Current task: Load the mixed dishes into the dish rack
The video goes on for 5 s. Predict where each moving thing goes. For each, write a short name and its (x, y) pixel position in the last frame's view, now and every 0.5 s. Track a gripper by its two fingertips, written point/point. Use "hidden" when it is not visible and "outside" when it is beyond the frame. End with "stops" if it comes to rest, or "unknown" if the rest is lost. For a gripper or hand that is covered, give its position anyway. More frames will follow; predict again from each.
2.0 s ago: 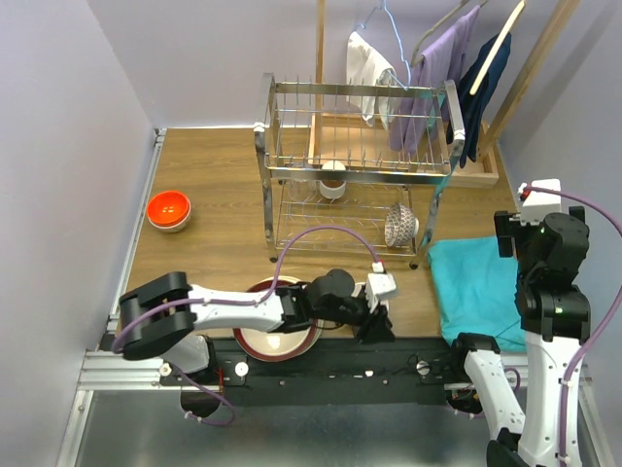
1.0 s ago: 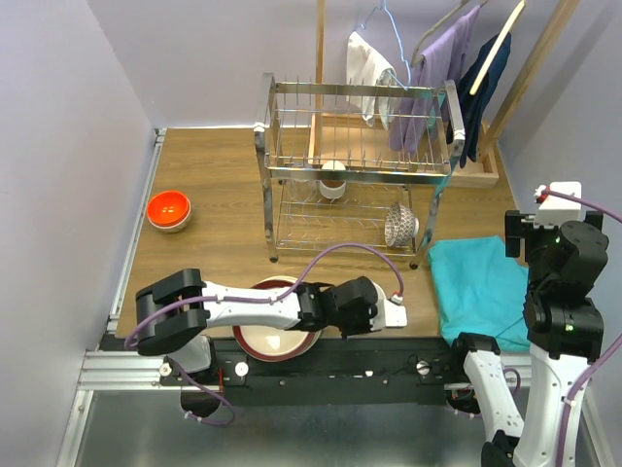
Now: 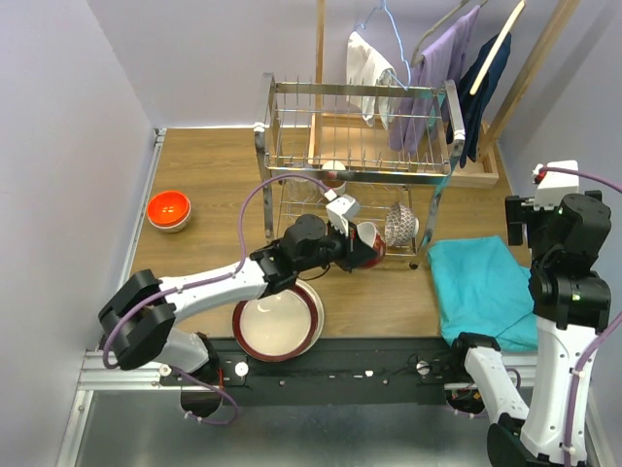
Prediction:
red floral bowl: (367, 245) (377, 231) (382, 226) (388, 222) (387, 223) (385, 224) (386, 222) (385, 223) (382, 223) stops
robot's left gripper: (376, 252)/(376, 252) (383, 228)/(383, 228) (388, 213)/(388, 213) (390, 210)/(390, 210) (387, 212)/(387, 212) (383, 212)/(383, 212) (386, 209)/(386, 209) (384, 207)/(384, 207) (382, 210)/(382, 210) (379, 212)/(379, 212) (374, 214)/(374, 214)
robot's right gripper: (527, 219)/(577, 217) (522, 214)/(570, 212) (522, 217)/(570, 214) (518, 223)/(565, 220) (515, 226)/(561, 225) (515, 229)/(561, 228) (514, 231)/(559, 230) (513, 234)/(559, 233) stops

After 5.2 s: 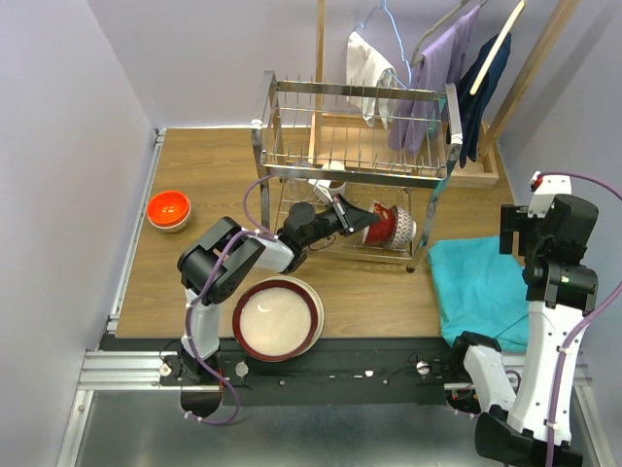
two-tier metal dish rack: (351, 177) (351, 177) (351, 177) (351, 177) (351, 177) (351, 177) (351, 177) (356, 177) (361, 178) (367, 178) (367, 178)
black-and-white patterned bowl: (400, 228) (398, 228) (398, 228) (398, 228) (398, 228) (398, 228) (398, 228) (403, 227) (408, 227) (413, 227) (413, 227)
robot's left gripper: (377, 214)/(377, 214) (368, 215)/(368, 215) (366, 220)/(373, 218) (348, 239)/(361, 239) (342, 250)/(356, 258) (299, 249)/(310, 274) (233, 191)/(233, 191) (236, 170)/(236, 170) (277, 178)/(277, 178) (218, 186)/(233, 187) (189, 192)/(200, 196)
robot's right gripper: (514, 235)/(560, 237) (515, 236)/(561, 239) (512, 236)/(558, 239) (508, 232)/(552, 234) (504, 231)/(548, 233) (473, 229)/(513, 224) (437, 224)/(464, 211) (431, 215)/(456, 198) (434, 210)/(462, 196) (436, 212)/(464, 198) (437, 219)/(465, 207)

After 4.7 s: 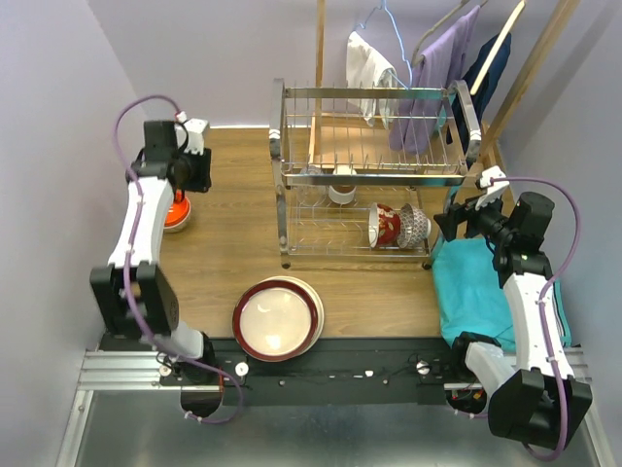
orange bowl: (168, 209) (168, 209) (168, 209) (166, 209) (166, 209) (162, 195) (158, 182) (211, 171) (270, 171) (297, 174) (325, 193)
robot's left gripper: (196, 182)/(209, 184) (179, 191)/(190, 196) (176, 204)/(186, 208) (183, 214)/(185, 215) (182, 217)/(186, 219) (181, 214)/(183, 215) (177, 206)/(177, 206) (222, 168)/(222, 168) (269, 170)/(269, 170) (279, 156)/(279, 156) (314, 181)/(314, 181)
robot's right gripper: (436, 215)/(464, 201) (438, 220)/(467, 208) (438, 221)/(466, 210) (438, 221)/(467, 210) (435, 220)/(462, 211) (434, 220)/(462, 211) (434, 220)/(462, 212) (437, 222)/(466, 216) (447, 224)/(477, 218) stops

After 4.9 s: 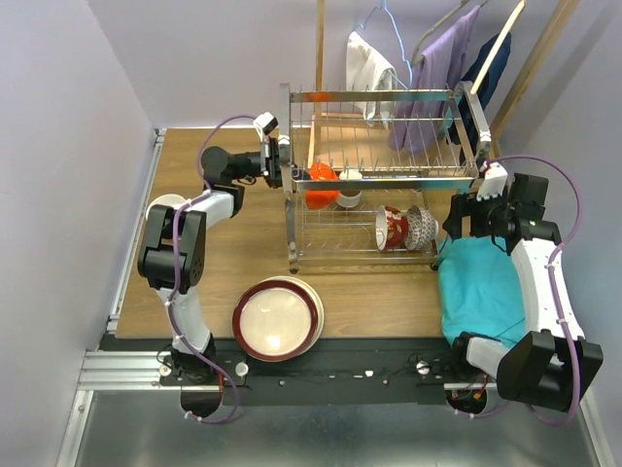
red floral bowl: (392, 228) (392, 229) (392, 229) (392, 229) (392, 230) (392, 230) (392, 231) (395, 237) (395, 252) (392, 243) (390, 237)
orange bowl: (322, 186) (338, 221) (336, 222) (340, 226) (347, 229) (349, 232) (348, 233) (350, 237) (349, 245) (346, 239) (344, 235)
two-tier metal dish rack: (376, 180) (376, 181) (376, 181) (375, 182) (375, 182) (375, 182) (376, 183) (379, 188) (381, 200) (376, 192) (373, 187)
black-and-white patterned bowl: (421, 227) (421, 229) (421, 229) (421, 229) (421, 229) (421, 229) (421, 231) (424, 239) (425, 258) (421, 246) (419, 238)
white cup with brown band: (349, 188) (349, 190) (349, 190) (348, 191) (351, 194) (355, 197) (357, 198) (362, 202) (367, 211) (362, 205) (358, 201)
clear drinking glass: hidden (317, 191) (317, 191) (317, 193) (317, 194) (317, 194) (317, 194) (321, 196) (328, 200) (322, 197) (317, 195)
robot's left gripper: (309, 173)/(309, 173) (329, 207)/(329, 207) (330, 216)/(330, 216) (333, 222)/(333, 222) (343, 220)/(343, 220) (339, 223)/(339, 223) (331, 216)/(333, 214) (282, 208)/(288, 207) (269, 211)/(276, 211) (260, 207)/(268, 207) (255, 207)/(263, 207)
robot's right gripper: (446, 226)/(476, 219) (447, 226)/(476, 220) (446, 226)/(476, 220) (446, 226)/(476, 220) (446, 226)/(476, 219) (445, 227)/(474, 220) (446, 226)/(475, 220) (452, 235)/(485, 230) (455, 254)/(477, 251) (450, 241)/(457, 240) (445, 210)/(468, 207)

